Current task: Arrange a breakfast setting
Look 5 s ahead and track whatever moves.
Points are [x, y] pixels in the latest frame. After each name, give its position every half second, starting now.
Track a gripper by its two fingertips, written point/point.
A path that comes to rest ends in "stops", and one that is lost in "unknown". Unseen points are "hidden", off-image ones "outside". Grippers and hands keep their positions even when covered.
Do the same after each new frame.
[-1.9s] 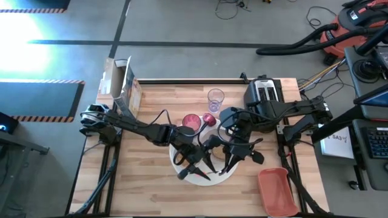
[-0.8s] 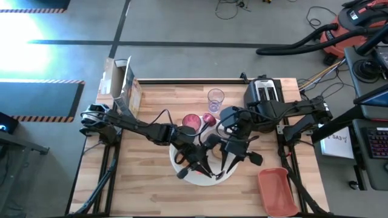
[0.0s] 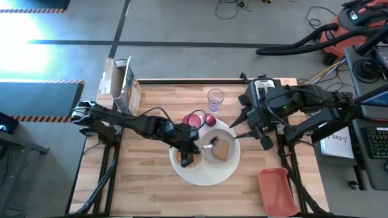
spoon with red handle: [201, 147] [168, 140] [166, 140] [167, 141] [170, 143] [172, 147] stops
robot's left gripper: [202, 153]/[202, 153] [169, 141]/[169, 141] [157, 144]/[157, 144] [167, 142]/[167, 142] [169, 144]/[170, 144] [173, 148]/[173, 148] [169, 152]/[173, 153] [167, 139]/[172, 142] [158, 139]/[159, 146] [148, 143]/[149, 151] [149, 144]/[150, 152]
robot's right gripper: [234, 139]/[230, 130] [231, 133]/[229, 125] [233, 136]/[231, 128] [233, 136]/[231, 128] [233, 135]/[231, 128] [233, 135]/[232, 128] [234, 135]/[232, 128] [236, 136]/[234, 129] [239, 138]/[237, 133] [236, 143]/[235, 137] [236, 144]/[235, 139]

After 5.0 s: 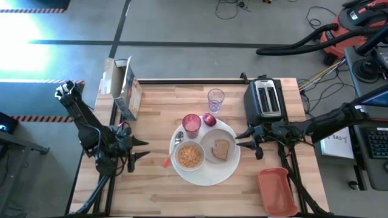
robot's left gripper: [149, 144]/[150, 152] [149, 145]/[151, 152] [151, 147]/[152, 155] [154, 144]/[155, 151] [153, 141]/[152, 148] [150, 137]/[149, 144] stops

